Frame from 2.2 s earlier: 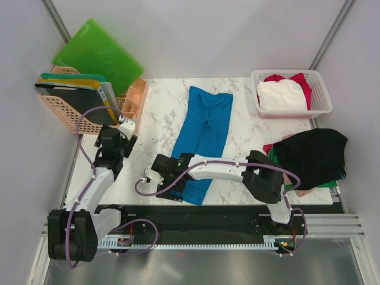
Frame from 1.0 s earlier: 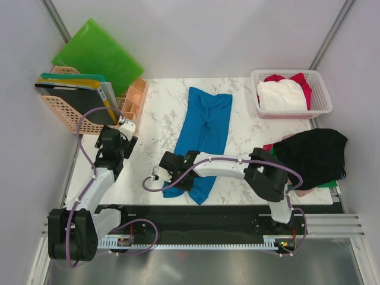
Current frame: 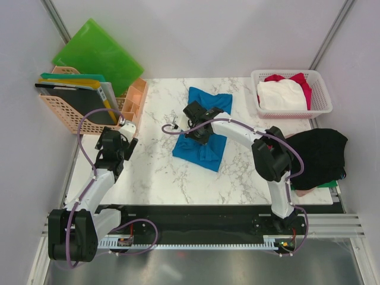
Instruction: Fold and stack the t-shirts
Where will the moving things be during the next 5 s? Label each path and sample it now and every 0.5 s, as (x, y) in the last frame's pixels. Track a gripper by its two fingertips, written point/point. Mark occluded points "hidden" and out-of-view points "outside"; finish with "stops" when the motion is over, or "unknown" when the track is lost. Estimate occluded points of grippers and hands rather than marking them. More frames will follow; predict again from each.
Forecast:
robot's left gripper: (104, 140)/(123, 147) (104, 141)/(123, 147) (104, 142)/(123, 149) (107, 143)/(126, 150) (107, 145)/(126, 152) (107, 145)/(126, 152) (109, 147)/(127, 155) (108, 147)/(127, 155) (109, 148)/(127, 155) (110, 148)/(128, 156) (108, 140)/(128, 148)
robot's right gripper: (201, 143)/(201, 143) (201, 137)/(201, 137) (201, 141)/(207, 128) (204, 129)/(215, 114) (203, 151)/(211, 136) (206, 160)/(213, 146) (210, 151)/(217, 137) (217, 132)/(227, 117) (219, 118)/(231, 104) (212, 129)/(223, 114) (222, 165)/(229, 147)

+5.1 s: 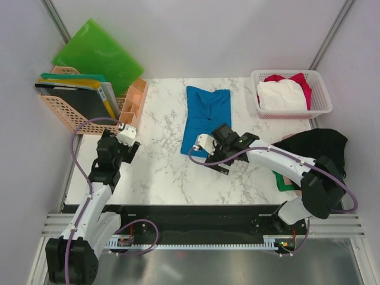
blue t-shirt: (207, 124) (207, 124) (207, 124) (207, 124) (207, 124) (207, 127) (203, 151) (202, 154) (201, 141) (201, 135) (202, 131)
robot's left gripper: (108, 140)/(128, 147) (108, 144)/(127, 152) (106, 144)/(126, 152) (107, 144)/(126, 152) (107, 145)/(126, 153) (108, 147)/(127, 155) (107, 146)/(126, 154) (109, 149)/(127, 157) (109, 149)/(127, 157) (110, 150)/(128, 158) (111, 152)/(129, 160)
robot's right gripper: (220, 169)/(225, 151) (205, 166)/(209, 148) (204, 157)/(206, 147) (209, 163)/(213, 145) (207, 159)/(210, 147) (207, 158)/(207, 158) (200, 191)/(200, 191) (198, 176)/(198, 176) (200, 140)/(200, 140) (202, 118)/(202, 118) (206, 117)/(207, 111)

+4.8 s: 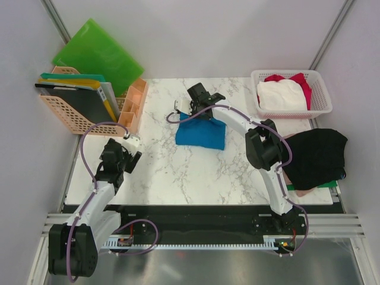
blue t-shirt: (201, 131) (202, 130) (202, 129) (202, 129) (202, 129) (203, 134) (203, 160) (203, 170) stops
robot's left gripper: (110, 151)/(128, 160) (111, 152)/(129, 160) (111, 152)/(129, 161) (112, 153)/(130, 161) (112, 153)/(130, 162) (113, 153)/(130, 162) (113, 153)/(130, 162) (112, 153)/(130, 161) (113, 142)/(131, 151) (148, 142)/(160, 154) (166, 149)/(172, 155)
robot's right gripper: (205, 114)/(205, 114) (207, 120)/(211, 103) (206, 115)/(214, 97) (191, 136)/(200, 124) (192, 132)/(204, 121) (192, 139)/(203, 128) (194, 180)/(203, 166) (192, 176)/(199, 160) (201, 162)/(207, 146) (221, 147)/(230, 137) (221, 145)/(228, 138)

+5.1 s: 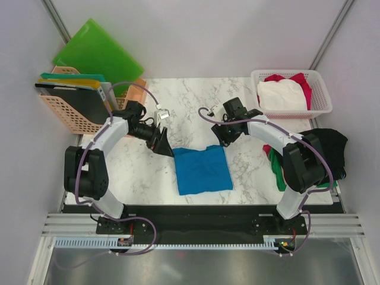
robot's left gripper: (168, 149)/(174, 155) (173, 159)/(177, 161) (176, 159)/(183, 163) (176, 160)/(183, 164) (177, 160)/(184, 164) (180, 162)/(180, 162) (180, 162)/(180, 162) (180, 161)/(180, 161) (173, 155)/(178, 160) (161, 141)/(170, 152) (131, 123)/(148, 137)
robot's right gripper: (221, 145)/(227, 139) (220, 145)/(227, 139) (222, 147)/(226, 142) (221, 149)/(230, 140) (217, 153)/(223, 148) (219, 155)/(219, 155) (220, 155)/(220, 155) (218, 148)/(218, 148) (215, 157)/(223, 149) (223, 155)/(233, 142) (209, 170)/(216, 155)

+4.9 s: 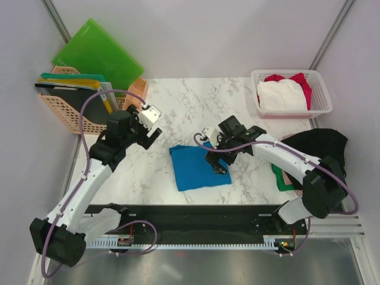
blue t-shirt: (200, 166) (200, 166) (172, 168) (156, 169) (159, 169) stops
stack of folded shirts with black top: (308, 160) (308, 160) (308, 160) (308, 160) (308, 160) (308, 160) (308, 160) (308, 160) (303, 160) (292, 161) (257, 157)
robot's left gripper: (137, 119)/(154, 134) (121, 141)/(138, 154) (113, 140)/(132, 150) (106, 138)/(127, 147) (113, 141)/(133, 151) (133, 136)/(149, 148) (138, 137)/(152, 149) (138, 139)/(152, 151) (136, 144)/(151, 156) (135, 143)/(150, 155) (133, 144)/(148, 156)
robot's right gripper: (215, 172)/(223, 157) (200, 168)/(207, 153) (170, 169)/(174, 153) (158, 169)/(163, 153) (173, 109)/(190, 89) (270, 117)/(291, 107) (294, 145)/(317, 147) (301, 155)/(323, 160) (297, 157)/(317, 158) (284, 161)/(301, 152) (248, 158)/(259, 146)

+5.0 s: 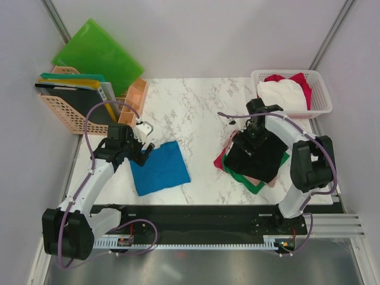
stack of folded shirts with black top: (254, 156) (244, 152) (237, 150) stops
robot's left gripper: (132, 144)/(148, 156) (132, 144)/(148, 156) (133, 145)/(149, 157) (113, 134)/(133, 143) (82, 147)/(104, 147) (113, 152)/(131, 159) (121, 167)/(130, 168) (124, 164)/(132, 163) (129, 165)/(137, 162) (125, 167)/(136, 162) (131, 166)/(142, 161)
robot's right gripper: (246, 158)/(257, 146) (229, 153)/(240, 141) (237, 129)/(250, 113) (241, 162)/(250, 144) (189, 190)/(187, 169) (180, 183)/(181, 164) (188, 175)/(192, 157) (184, 155)/(190, 149) (177, 153)/(182, 148) (178, 151)/(184, 145) (175, 151)/(180, 145)

